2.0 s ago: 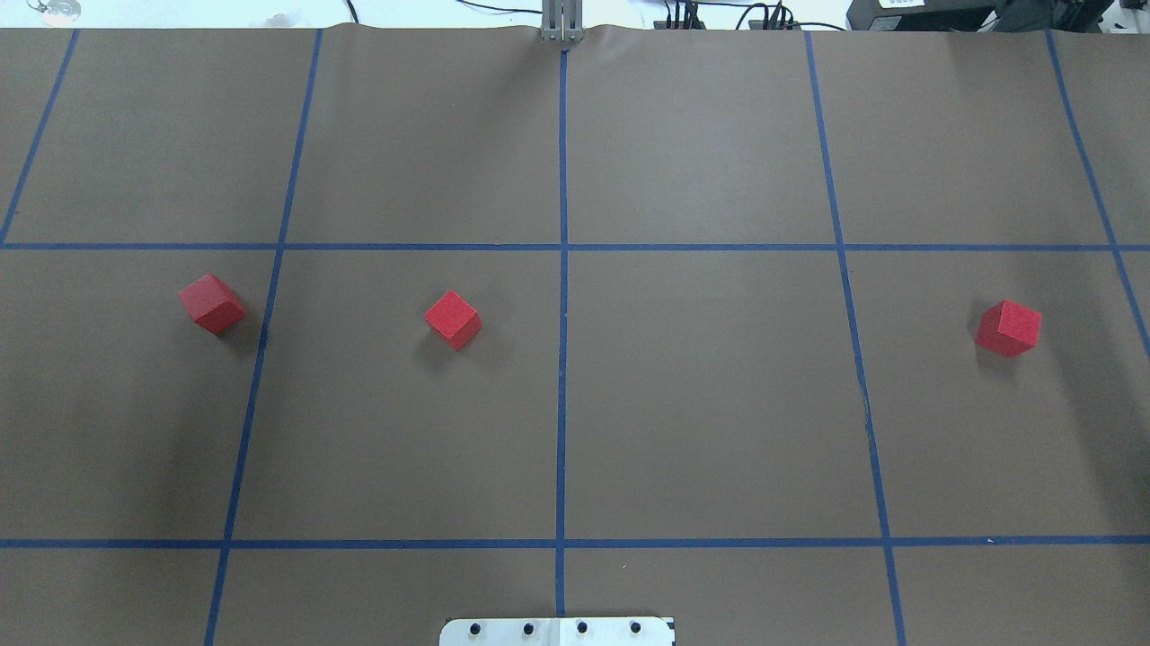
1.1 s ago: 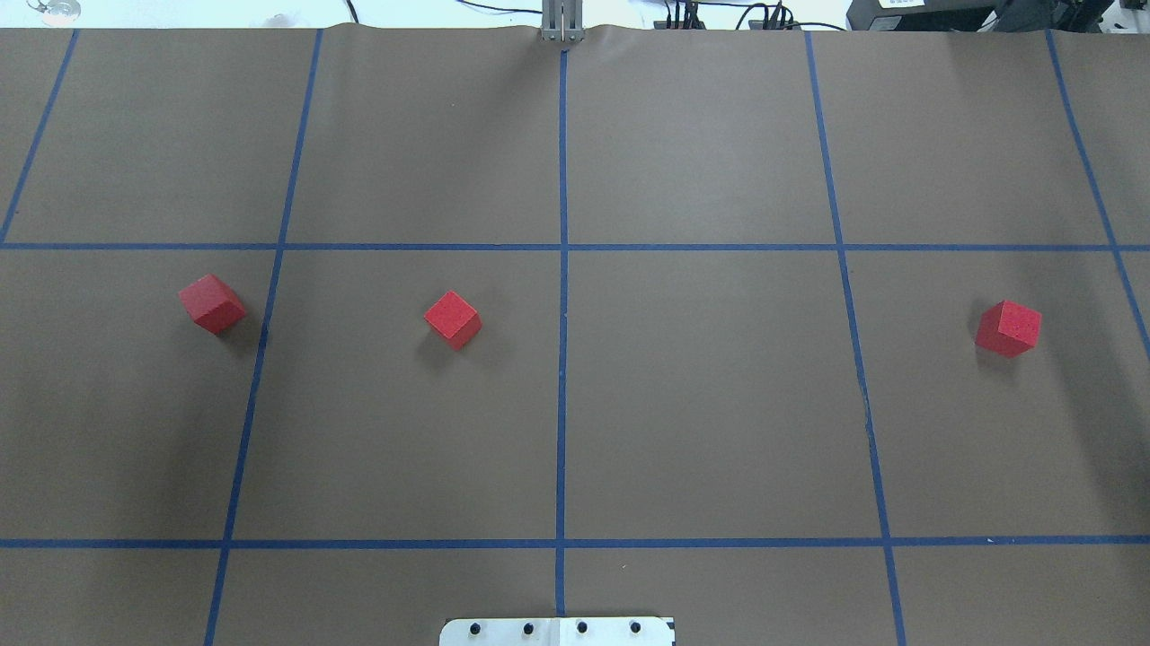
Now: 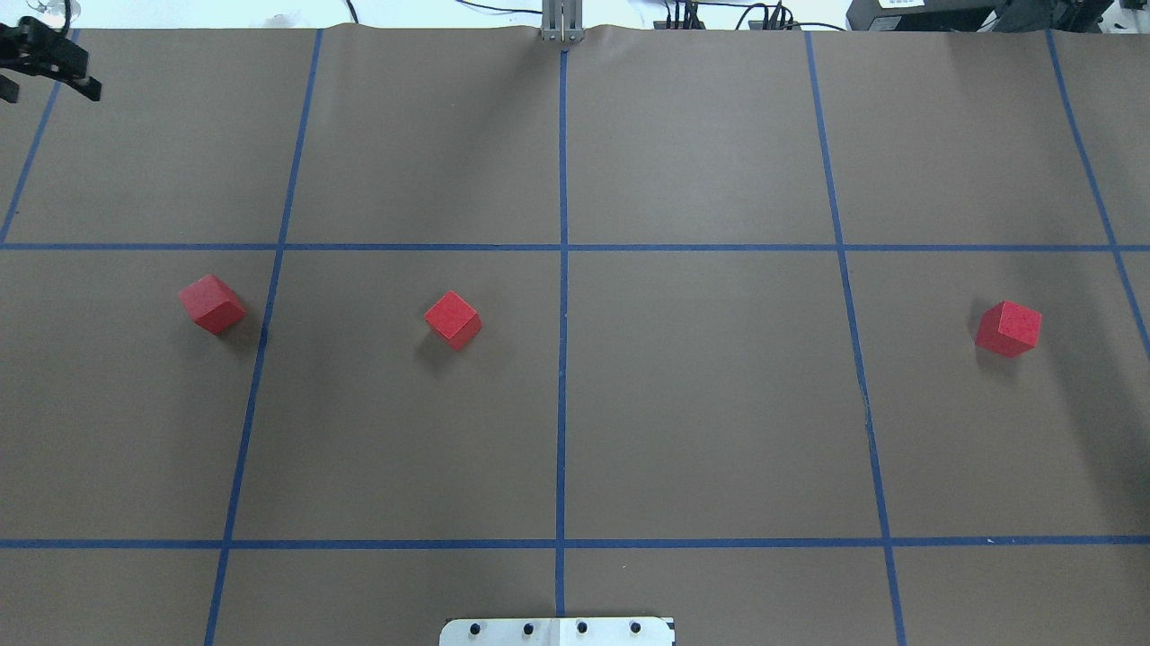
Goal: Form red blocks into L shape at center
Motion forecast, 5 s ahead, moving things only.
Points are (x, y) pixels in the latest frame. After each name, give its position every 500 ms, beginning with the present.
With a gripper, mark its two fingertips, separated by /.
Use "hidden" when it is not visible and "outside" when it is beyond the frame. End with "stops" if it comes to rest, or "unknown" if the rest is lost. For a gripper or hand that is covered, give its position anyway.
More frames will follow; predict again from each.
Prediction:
red cube block: (453, 319) (453, 319) (453, 319) (453, 319) (453, 320) (454, 322) (455, 321) (464, 302) (476, 283) (513, 263) (550, 243)
robot's left gripper: (22, 99)/(97, 98) (228, 185)/(298, 158) (365, 276)/(432, 247) (414, 328)/(477, 296) (426, 326)/(486, 295) (422, 329)/(481, 299) (421, 333)/(477, 304) (436, 324)/(470, 307) (455, 282)/(495, 270) (528, 246)/(568, 243) (537, 237)/(574, 239)

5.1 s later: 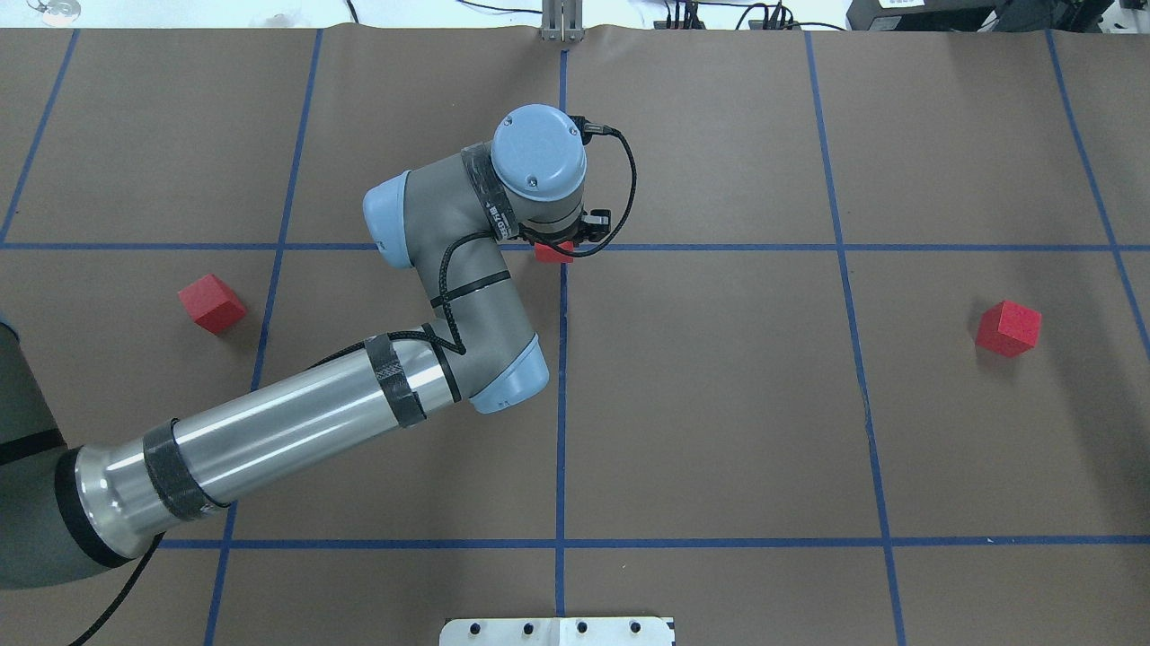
robot's left gripper: (537, 238)/(574, 239) (534, 239)/(570, 241) (542, 237)/(578, 239) (549, 241)/(585, 242) (540, 236)/(590, 237) (546, 216)/(611, 217) (512, 158)/(580, 154) (441, 141)/(509, 132) (411, 139)/(479, 133) stops
robot's right gripper: outside outside outside outside outside outside outside outside (1056, 276)/(1124, 298) (1002, 291)/(1070, 312) (992, 303)/(1059, 321)

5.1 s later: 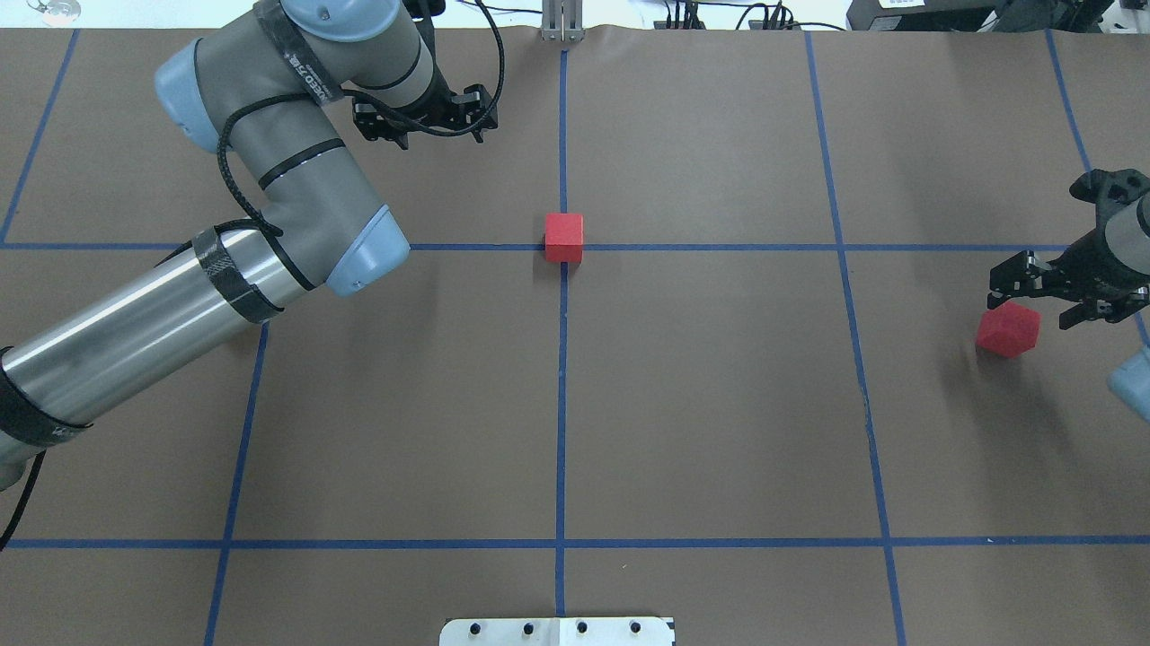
red cube block: (1008, 328) (1008, 328) (1006, 328) (1003, 327) (988, 310) (952, 264) (860, 227) (689, 257) (618, 278) (586, 280) (565, 278)
robot's left gripper: (409, 142)/(477, 137) (409, 148)/(477, 142) (407, 150)/(474, 144) (405, 151)/(473, 145) (402, 150)/(470, 145) (380, 138)/(448, 135) (293, 143)/(361, 148) (222, 137)/(290, 144) (167, 150)/(235, 158) (158, 157)/(226, 165) (158, 160)/(227, 167)
robot's right gripper: (991, 305)/(1058, 323) (979, 315)/(1046, 332) (981, 313)/(1049, 330) (977, 313)/(1041, 330) (974, 314)/(1012, 324) (927, 251)/(965, 260) (806, 214)/(844, 217) (662, 258)/(704, 254) (591, 276)/(632, 270) (556, 275)/(596, 272) (544, 275)/(582, 273)

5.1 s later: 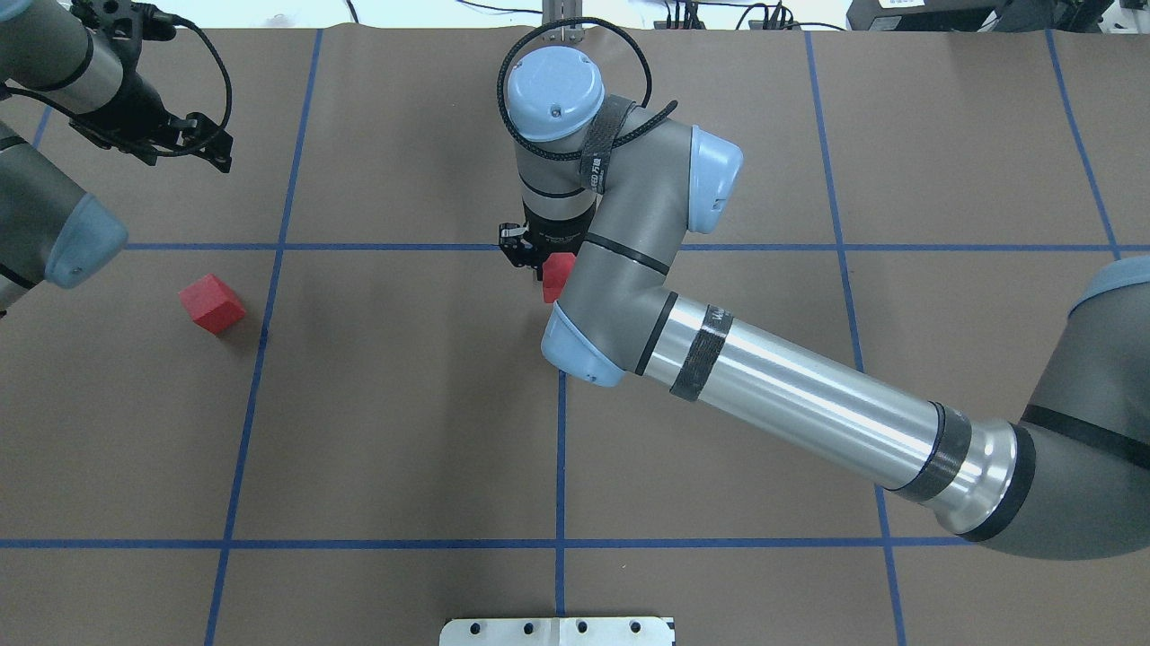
robot's right gripper: (543, 274)/(582, 273) (548, 272)/(585, 271) (550, 270)/(587, 268) (545, 263)/(582, 262) (542, 261)/(579, 259) (546, 262)/(582, 261) (546, 262)/(582, 261) (544, 261)/(580, 260) (545, 257)/(581, 255) stops

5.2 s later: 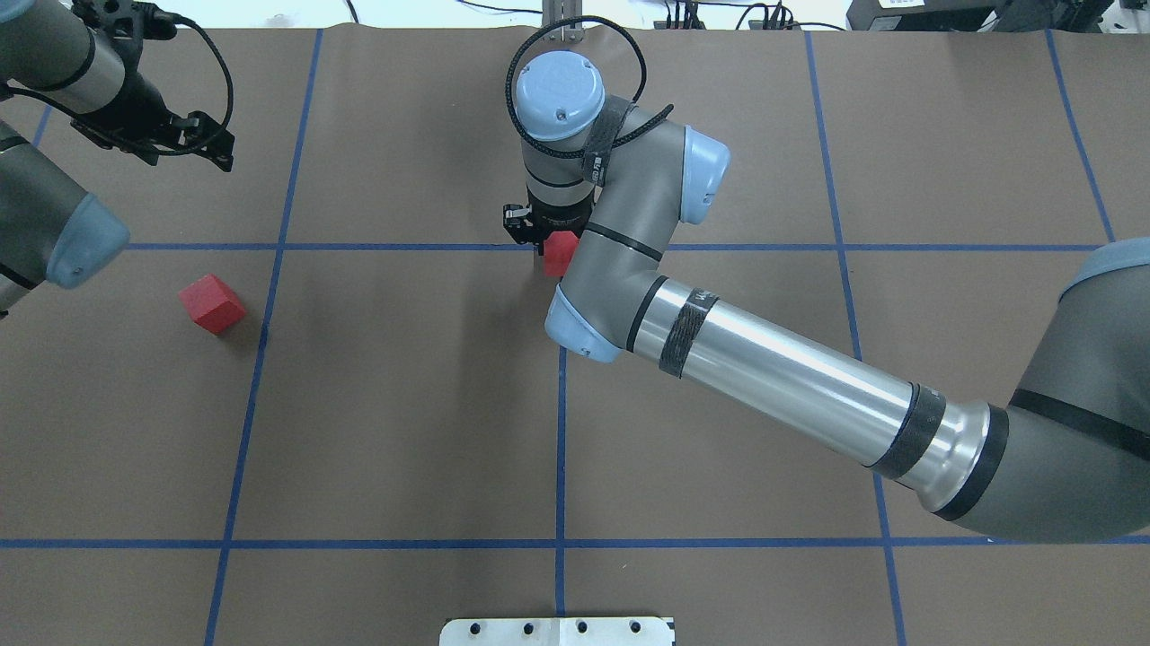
robot's left gripper: (160, 160)/(228, 167) (160, 161)/(229, 167) (157, 163)/(226, 169) (141, 209)/(211, 205) (175, 260)/(242, 246) (164, 271)/(232, 254) (165, 275)/(232, 256) (175, 288)/(241, 268) (174, 305)/(240, 285) (174, 308)/(235, 289) (196, 303)/(234, 291)
robot's right gripper: (545, 249)/(581, 248) (530, 246)/(593, 243) (530, 219)/(595, 218) (573, 178)/(643, 183) (609, 177)/(678, 184) (616, 180)/(685, 186) (620, 182)/(688, 188) stops

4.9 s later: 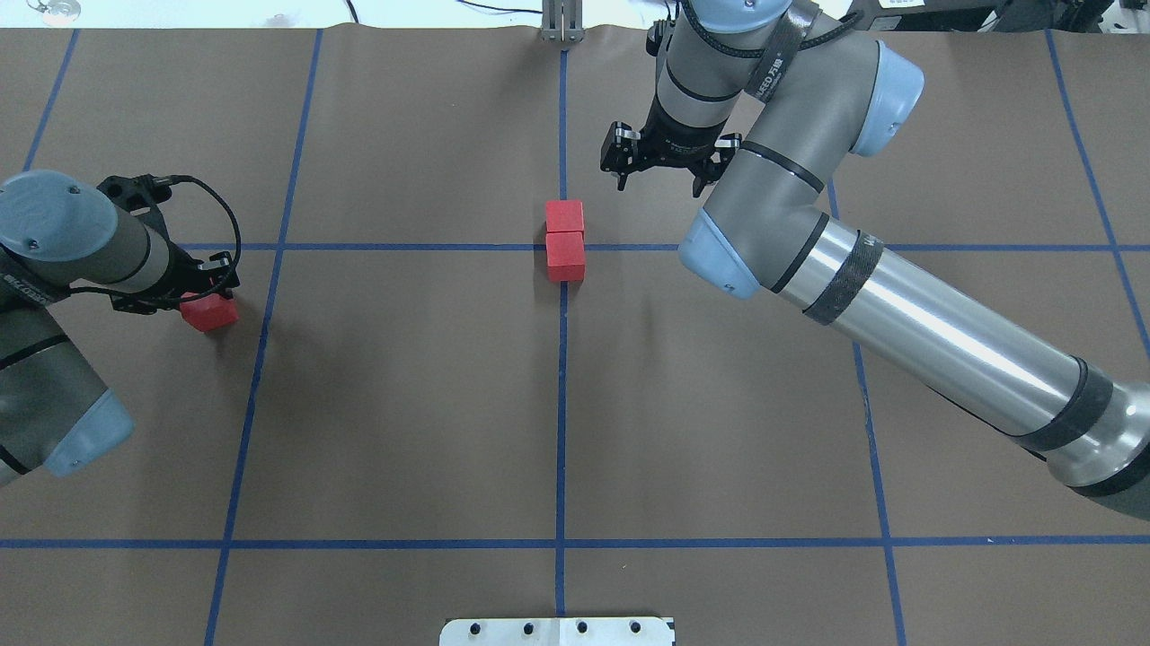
red cube block: (208, 307) (234, 287) (287, 239) (360, 189) (393, 186) (408, 186) (423, 181) (444, 179) (466, 176) (501, 169) (523, 156)
robot's left gripper: (194, 304)/(232, 292) (218, 283)/(258, 275) (289, 213)/(329, 216) (344, 173)/(385, 179) (381, 178)/(422, 178) (389, 186)/(426, 173) (404, 189)/(432, 166) (432, 190)/(454, 162) (451, 193)/(467, 163) (481, 208)/(491, 177) (494, 215)/(500, 183)
robot's right gripper: (624, 186)/(692, 192) (626, 187)/(694, 193) (632, 191)/(700, 197) (644, 196)/(710, 202) (654, 185)/(720, 192) (675, 172)/(740, 180) (688, 167)/(754, 175) (692, 168)/(758, 175) (707, 177)/(772, 185) (747, 160)/(812, 171) (771, 149)/(836, 162)

